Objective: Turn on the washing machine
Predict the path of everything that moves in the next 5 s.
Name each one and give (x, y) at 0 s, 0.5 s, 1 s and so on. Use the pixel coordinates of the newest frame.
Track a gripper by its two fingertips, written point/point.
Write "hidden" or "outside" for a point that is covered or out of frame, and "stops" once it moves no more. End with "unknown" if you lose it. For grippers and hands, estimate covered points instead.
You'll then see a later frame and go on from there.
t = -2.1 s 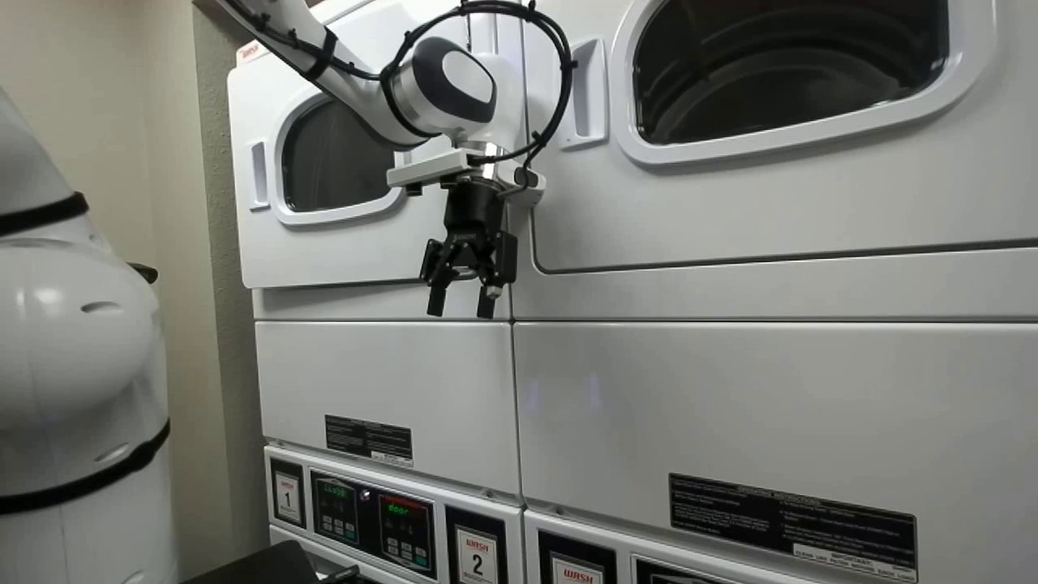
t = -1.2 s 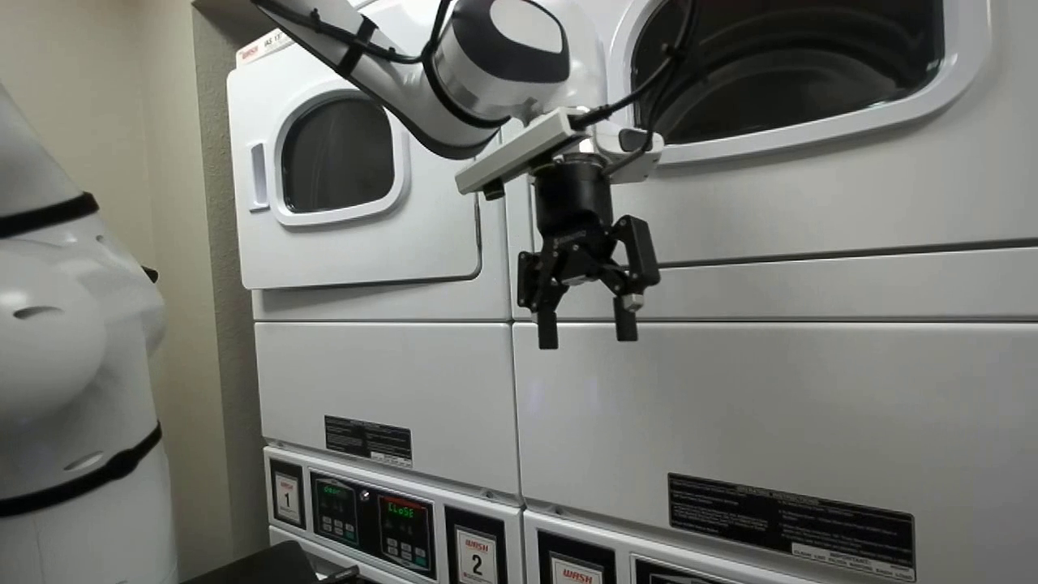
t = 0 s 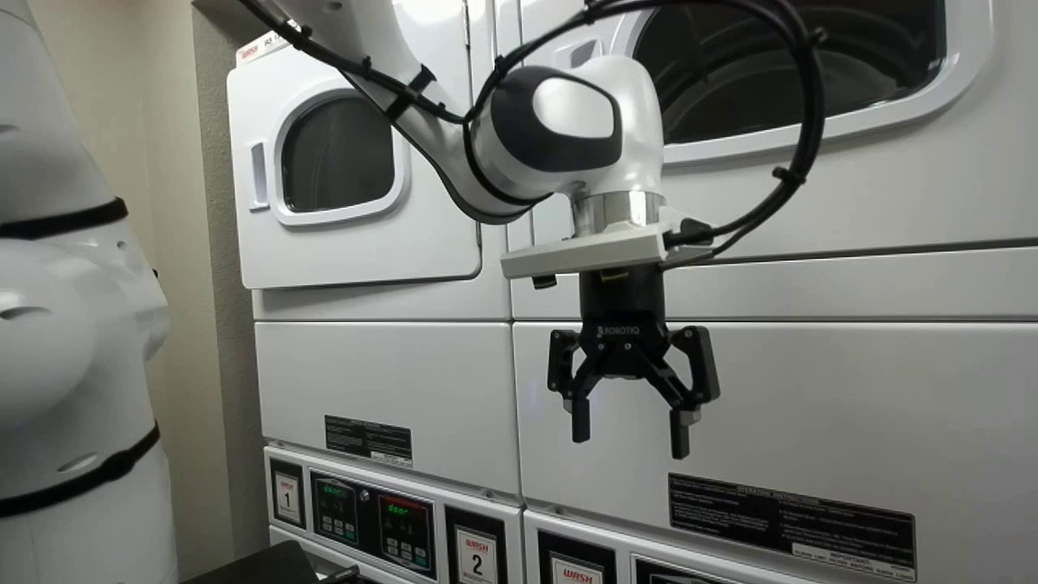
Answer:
gripper: (681, 452)/(589, 439) (707, 576)/(609, 552) outside outside outside outside outside outside outside outside outside

